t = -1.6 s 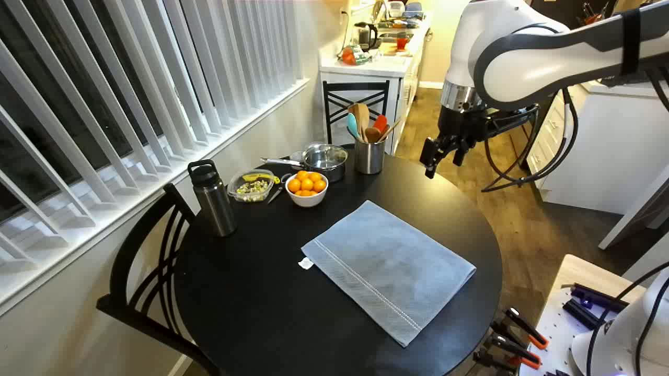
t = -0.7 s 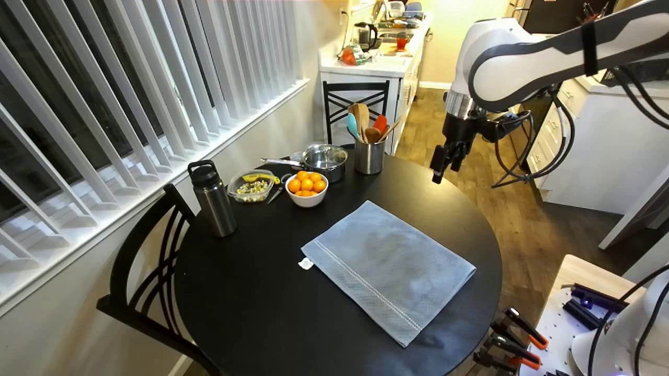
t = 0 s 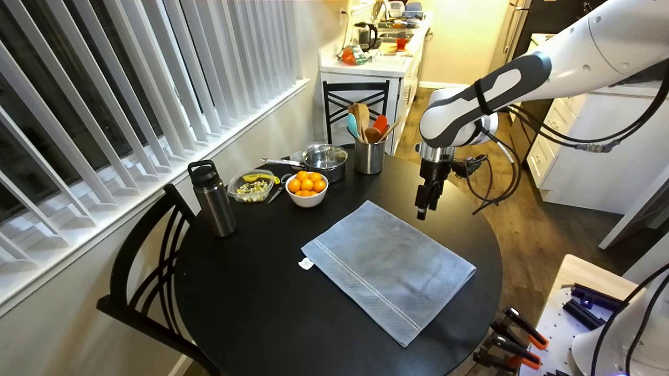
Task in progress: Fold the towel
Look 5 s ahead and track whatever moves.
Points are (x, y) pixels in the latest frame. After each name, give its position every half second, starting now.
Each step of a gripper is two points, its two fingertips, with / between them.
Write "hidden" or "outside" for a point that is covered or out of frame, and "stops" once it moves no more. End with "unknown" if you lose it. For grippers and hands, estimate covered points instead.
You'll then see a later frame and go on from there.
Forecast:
gripper: (432, 210)/(422, 219) (427, 211)/(418, 219) (420, 225)/(414, 228) (417, 225)/(409, 226) (413, 222)/(403, 223) (407, 227)/(396, 228) (408, 226)/(395, 227) (417, 221)/(403, 222) (406, 229)/(393, 232) (404, 231)/(391, 235) (407, 231)/(398, 233)

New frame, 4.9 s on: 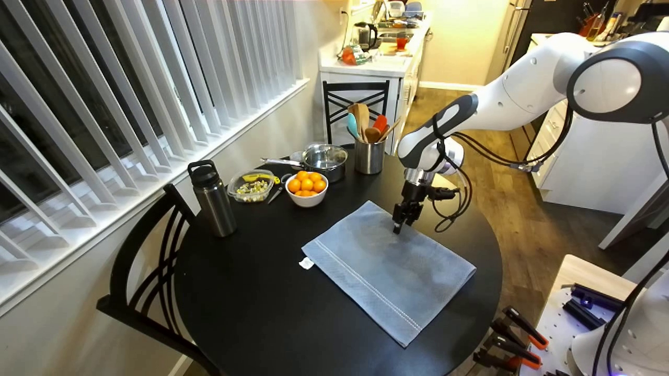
gripper: (406, 231)/(397, 233) (409, 230)/(407, 230) (409, 229)/(408, 229) (414, 213)/(413, 213) (413, 215)/(412, 216) (406, 222)/(405, 223) (389, 243)/(388, 244) (381, 246)/(380, 247) (367, 256)/(366, 257) (361, 263)/(360, 264) (357, 265)/(357, 266)

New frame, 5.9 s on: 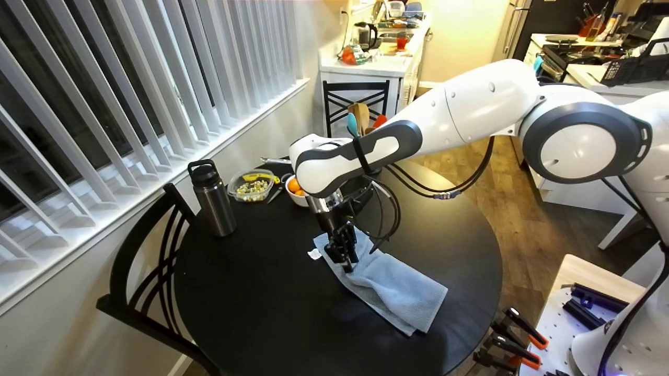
gripper: (356, 262)/(350, 271) (356, 246)/(344, 260) (356, 228)/(338, 233) (362, 222)/(344, 226) (350, 213)/(329, 216) (365, 210)/(341, 210) (386, 223)/(360, 223) (380, 232)/(353, 231) (377, 232)/(352, 230) (371, 235)/(351, 235) (364, 238)/(355, 238)

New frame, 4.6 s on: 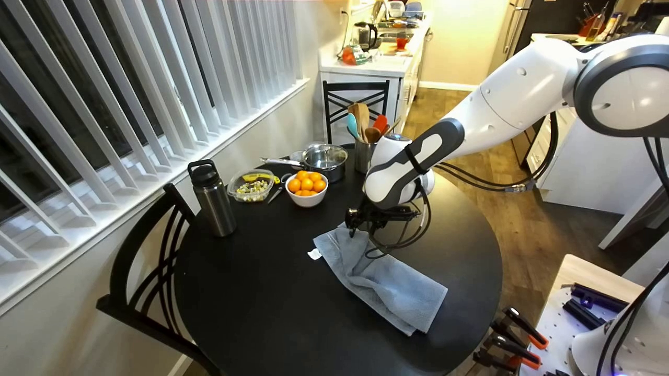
gripper: (370, 236)/(352, 236) (362, 238)/(356, 238) (356, 233)/(355, 233) (339, 231)/(338, 231) (328, 236)/(321, 236) (337, 238)/(317, 240) (356, 239)/(331, 246) (373, 247)/(353, 261) (372, 245)/(352, 259) (377, 247)/(357, 267) (391, 260)/(372, 286)

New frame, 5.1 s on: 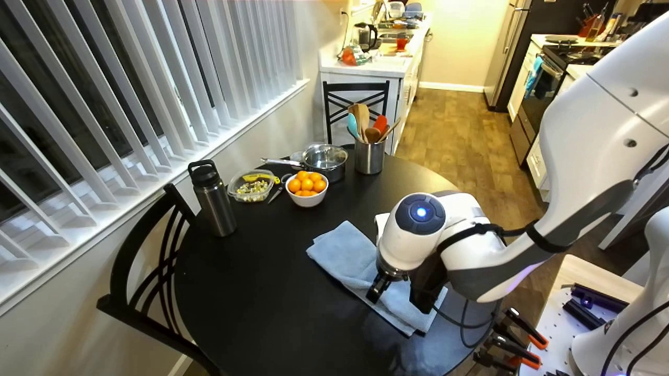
gripper: (393, 267)/(375, 294) (409, 288)/(394, 320) (417, 280)/(401, 308) (415, 291)/(400, 321) (410, 295)/(397, 320) (402, 301)/(396, 312) (399, 304)/(397, 308) (401, 301)/(396, 309) (400, 299)/(395, 307) (398, 303)/(398, 304) (394, 324)/(393, 325)

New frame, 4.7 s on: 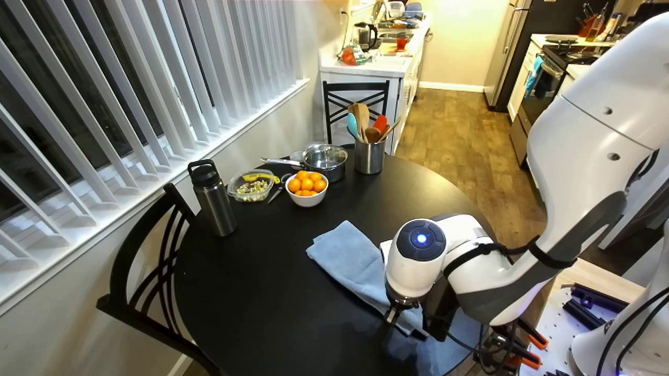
blue towel: (378, 279) (381, 292) (383, 300) (383, 300) (383, 300) (383, 300) (383, 300) (383, 300) (383, 300) (382, 298) (378, 289)
gripper: (397, 309)/(396, 310) (394, 327)/(393, 330) (399, 324)/(391, 344) (393, 265)/(373, 290) (389, 248)/(368, 267) (384, 243)/(364, 258) (378, 241)/(359, 254) (371, 244)/(357, 254) (365, 246)/(361, 249) (356, 239)/(355, 239) (353, 232)/(352, 232)

